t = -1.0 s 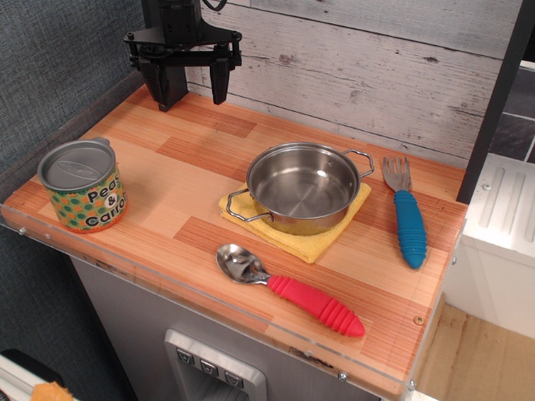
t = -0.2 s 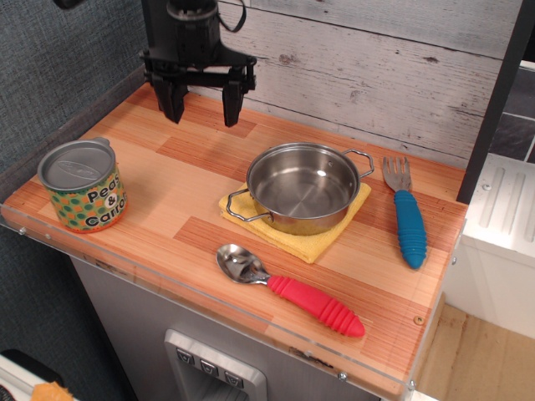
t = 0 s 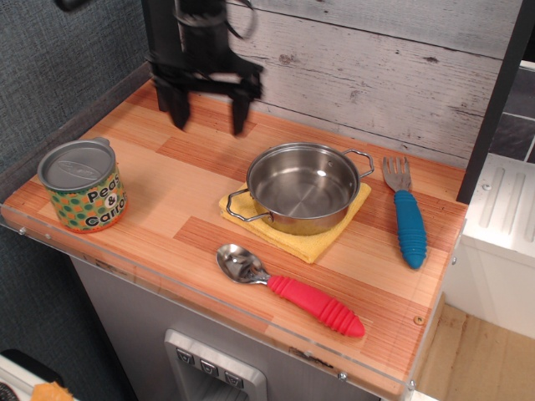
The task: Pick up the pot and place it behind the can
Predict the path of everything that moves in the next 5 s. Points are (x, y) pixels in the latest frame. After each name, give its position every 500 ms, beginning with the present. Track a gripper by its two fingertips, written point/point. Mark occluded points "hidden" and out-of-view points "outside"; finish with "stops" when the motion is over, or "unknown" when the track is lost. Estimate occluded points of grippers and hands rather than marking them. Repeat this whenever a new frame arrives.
silver metal pot: (303, 188) (303, 188) (303, 188) (303, 188) (308, 190) (299, 179) (264, 141) (221, 127) (203, 121) (201, 127) (200, 133)
black robot gripper: (181, 129)/(237, 135) (218, 152)/(272, 166) (227, 167)/(278, 183) (238, 180)/(273, 193) (252, 186)/(262, 190) (244, 174)/(254, 178) (210, 143)/(219, 145) (170, 136)/(181, 136) (158, 138)/(169, 134) (155, 145)/(169, 142) (140, 159)/(178, 151)

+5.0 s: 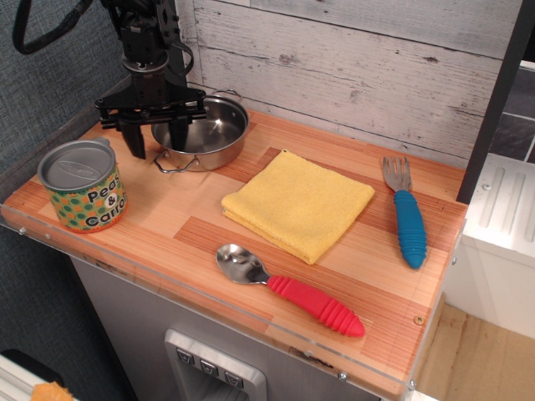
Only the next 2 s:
black robot gripper: (140, 159)/(178, 151) (138, 136)/(187, 130) (136, 114)/(196, 109) (183, 115)/(244, 116) (237, 128)/(303, 133)

